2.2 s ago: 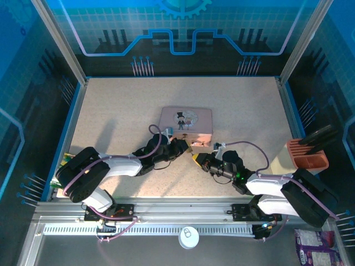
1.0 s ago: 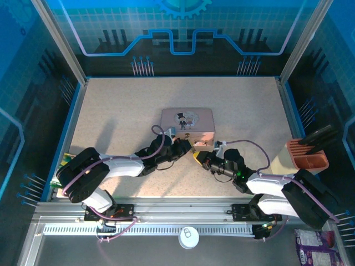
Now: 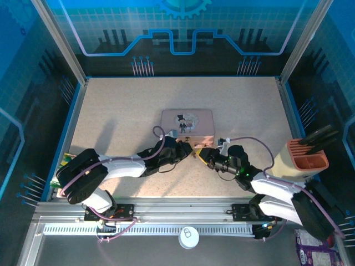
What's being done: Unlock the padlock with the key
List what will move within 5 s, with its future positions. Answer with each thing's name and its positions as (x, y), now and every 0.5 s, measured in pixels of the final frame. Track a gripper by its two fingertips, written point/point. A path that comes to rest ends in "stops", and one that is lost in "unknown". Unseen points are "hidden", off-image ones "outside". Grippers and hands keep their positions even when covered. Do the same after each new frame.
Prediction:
brass padlock: (191, 147) (188, 151) stops
small metal key: (195, 156) (192, 159) (191, 159) (190, 159) (190, 160) (190, 160) (190, 161) stops
robot's left gripper: (191, 148)/(192, 148) (188, 151)/(189, 151) (187, 151)/(188, 150) (187, 151)/(188, 150) (187, 151)/(188, 150) (187, 151)/(188, 151) (187, 152)/(187, 151) (184, 154)/(188, 152) (180, 153)/(186, 149) (165, 148)/(173, 144) (152, 141)/(162, 137)
robot's right gripper: (198, 152)/(199, 155) (197, 153)/(204, 152) (192, 165)/(198, 159) (191, 164)/(196, 159) (189, 161)/(193, 158) (189, 161)/(190, 161) (189, 162)/(189, 161) (188, 165)/(188, 165) (190, 166)/(190, 166) (188, 166)/(191, 165) (190, 159)/(196, 158)

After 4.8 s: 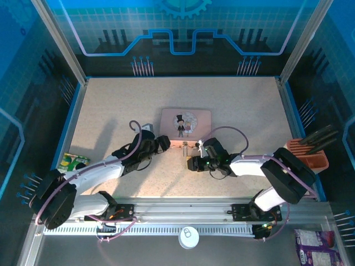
pink tin box: (186, 128) (186, 128) (186, 128) (186, 128) (188, 128) (190, 127) (191, 125) (193, 125) stops
brass padlock: (187, 153) (187, 153) (187, 153) (187, 153) (189, 153) (191, 152) (193, 150) (196, 149) (199, 147) (203, 145) (208, 142)
small metal key: (190, 163) (190, 163) (190, 163) (189, 163) (189, 164) (189, 162) (187, 158) (189, 156) (192, 154) (196, 151) (201, 147)
robot's left gripper: (157, 143)/(167, 140) (151, 136)/(162, 133) (157, 137)/(167, 135) (159, 136)/(169, 134) (160, 139)/(169, 136) (166, 143)/(175, 139) (171, 146)/(179, 143) (168, 153)/(177, 150) (167, 141)/(177, 137) stops
robot's right gripper: (188, 164)/(193, 164) (190, 155)/(195, 155) (187, 151)/(191, 151) (187, 150)/(187, 150) (189, 151)/(189, 151) (193, 149)/(193, 149) (196, 146)/(196, 146) (200, 144)/(200, 144) (202, 144)/(202, 144) (206, 142)/(206, 142) (210, 139)/(210, 140)

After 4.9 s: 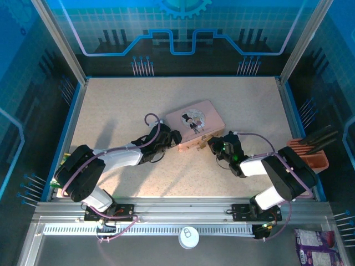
brass padlock: (206, 142) (215, 138) (223, 132) (218, 147) (222, 155) (223, 156) (223, 156) (217, 155) stops
small metal key: (199, 149) (209, 143) (218, 142) (217, 157) (223, 167) (225, 167) (225, 167) (219, 164) stops
robot's left gripper: (168, 140)/(178, 136) (168, 139)/(179, 136) (161, 136)/(175, 137) (143, 141)/(159, 143) (135, 145)/(153, 148) (134, 148)/(152, 150) (134, 147)/(152, 150) (134, 147)/(152, 150) (130, 145)/(148, 147) (118, 129)/(139, 131) (115, 129)/(135, 131)
robot's right gripper: (209, 140)/(209, 140) (219, 135)/(219, 135) (225, 129)/(225, 130) (219, 144)/(219, 144) (222, 153)/(223, 153) (225, 154)/(225, 154) (223, 153)/(224, 153) (219, 153)/(226, 152) (217, 135)/(237, 131) (218, 141)/(238, 131) (222, 136)/(242, 127)

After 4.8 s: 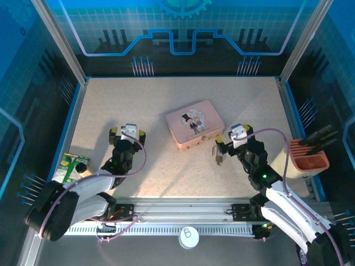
robot's left gripper: (117, 128)/(138, 131) (114, 127)/(134, 128) (111, 121)/(130, 120) (111, 124)/(130, 123) stops
robot's right gripper: (220, 136)/(240, 126) (224, 136)/(244, 129) (226, 132)/(246, 126) (230, 132)/(249, 128) (231, 129)/(249, 126) (232, 123)/(251, 122) stops

